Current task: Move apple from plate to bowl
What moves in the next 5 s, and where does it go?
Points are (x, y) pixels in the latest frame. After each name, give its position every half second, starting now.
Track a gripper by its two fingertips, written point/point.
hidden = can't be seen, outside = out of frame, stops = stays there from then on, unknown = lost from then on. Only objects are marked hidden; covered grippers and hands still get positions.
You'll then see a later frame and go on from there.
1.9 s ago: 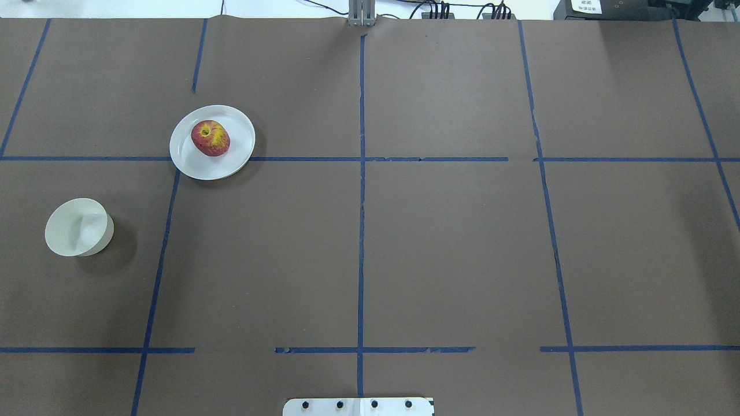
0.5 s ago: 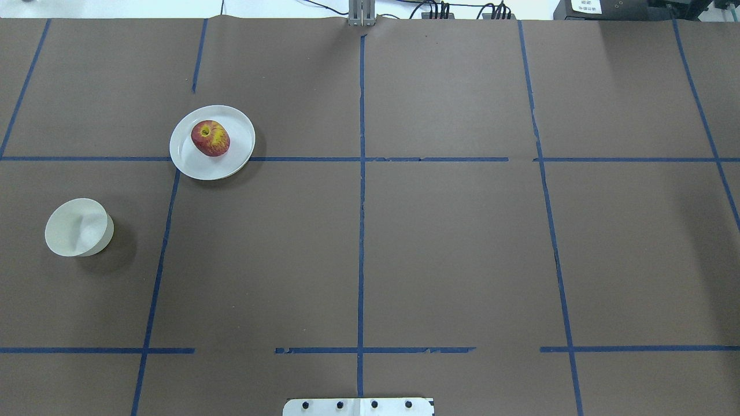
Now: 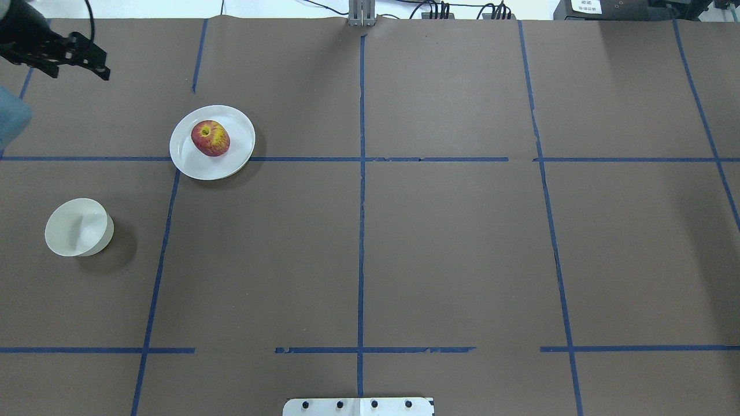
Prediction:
red and yellow apple: (210, 138) (210, 138) (210, 138) (210, 138) (210, 138) (210, 138) (210, 138) (207, 136) (188, 129) (169, 121) (129, 129)
robot's left gripper: (60, 77)/(107, 78) (151, 108)/(195, 104) (187, 125)/(228, 119) (193, 135)/(233, 129) (190, 137)/(231, 131) (190, 138)/(229, 133) (189, 141)/(228, 136) (191, 144)/(230, 139) (194, 147)/(231, 143) (186, 139)/(216, 134) (110, 117)/(145, 116)

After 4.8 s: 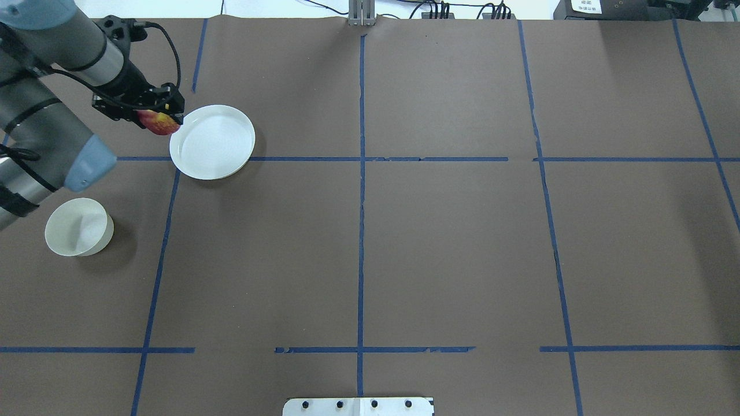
red and yellow apple: (158, 117) (89, 145) (19, 173) (39, 202) (63, 219) (71, 226) (76, 227) stops
robot's left gripper: (149, 126)/(182, 122) (40, 134)/(79, 136) outside/(26, 182) (29, 212)/(64, 209) (55, 231)/(90, 226) (57, 233)/(92, 228) (52, 233)/(95, 227) (30, 223)/(75, 224) outside outside outside

